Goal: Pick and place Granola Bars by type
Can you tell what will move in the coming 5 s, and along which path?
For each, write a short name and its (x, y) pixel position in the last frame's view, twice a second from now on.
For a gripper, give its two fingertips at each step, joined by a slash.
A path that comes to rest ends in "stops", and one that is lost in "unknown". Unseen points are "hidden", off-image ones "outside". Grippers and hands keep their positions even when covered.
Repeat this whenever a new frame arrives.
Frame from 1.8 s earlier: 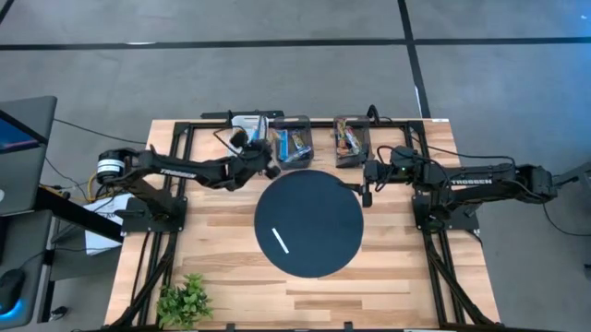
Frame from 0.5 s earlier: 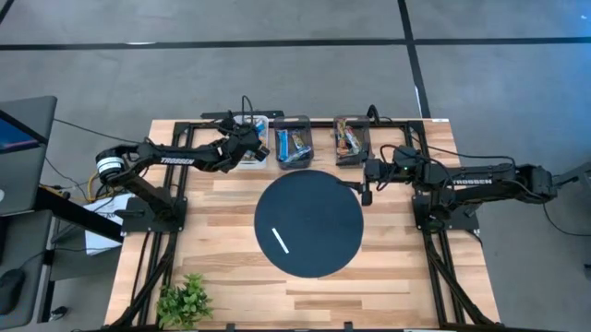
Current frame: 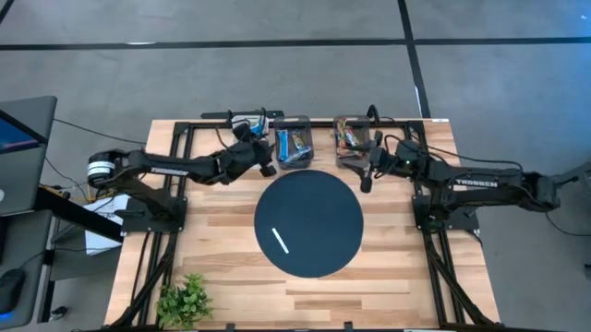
robot's left gripper: (268, 133)/(274, 141) (251, 142)/(256, 151) (232, 147)/(238, 156) (231, 152)/(237, 161) (220, 155)/(226, 165) (217, 159)/(223, 168) stops
robot's right gripper: (341, 164)/(345, 149) (355, 164)/(359, 149) (361, 162)/(365, 148) (360, 165)/(364, 150) (363, 167)/(367, 151) (364, 167)/(368, 152) (376, 170)/(380, 155) (376, 173)/(379, 158) (369, 183)/(372, 169) (368, 196)/(369, 180) (369, 200)/(368, 184)

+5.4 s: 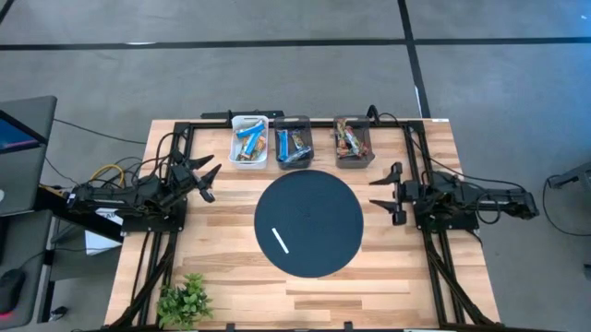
robot's left gripper: (215, 156)/(221, 164) (219, 160)/(224, 169) (229, 183)/(231, 195) stops

